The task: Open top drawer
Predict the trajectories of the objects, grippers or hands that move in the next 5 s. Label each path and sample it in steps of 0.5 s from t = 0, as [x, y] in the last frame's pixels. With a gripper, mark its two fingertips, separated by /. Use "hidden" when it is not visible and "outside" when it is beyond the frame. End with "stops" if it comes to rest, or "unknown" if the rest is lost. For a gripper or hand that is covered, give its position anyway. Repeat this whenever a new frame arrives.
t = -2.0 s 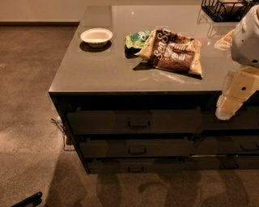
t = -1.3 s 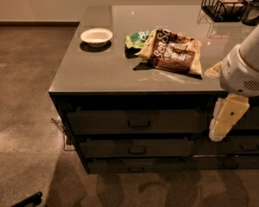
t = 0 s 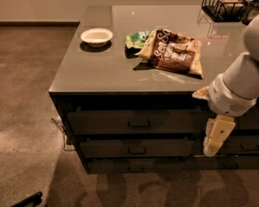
grey drawer with metal handle: [136, 118] [136, 118] [136, 118] [136, 118] [136, 118] [136, 118] [136, 118] [136, 119] [137, 122] [138, 128] [138, 130]
robot gripper with yellow fingers: [193, 95]/[208, 154] [187, 103]/[200, 159] [183, 106]/[194, 160] [179, 106]/[189, 158] [176, 104]/[183, 153] [173, 104]/[178, 149] [171, 106]/[175, 148] [169, 108]/[171, 142] [170, 115]/[171, 136] [171, 125]/[173, 136] [172, 129]/[174, 137]

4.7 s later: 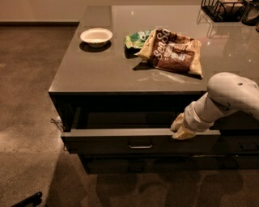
grey drawer with metal handle: [138, 129] [138, 130] [138, 130] [138, 130] [138, 130] [138, 130] [138, 130] [138, 134] [140, 144] stops
robot gripper with yellow fingers: [172, 129]/[174, 137] [172, 129]/[174, 137] [172, 129]/[173, 137] [172, 125]/[174, 141] [172, 113]/[178, 154] [171, 113]/[179, 156] [170, 120]/[176, 154] [174, 133]/[176, 155] [177, 150]/[180, 166] stops

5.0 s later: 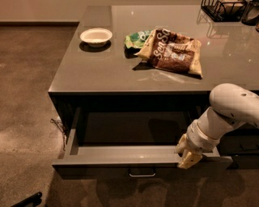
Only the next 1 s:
robot gripper with yellow fingers: [176, 151]/[179, 167] [175, 147]/[180, 170] [173, 137]/[185, 180]

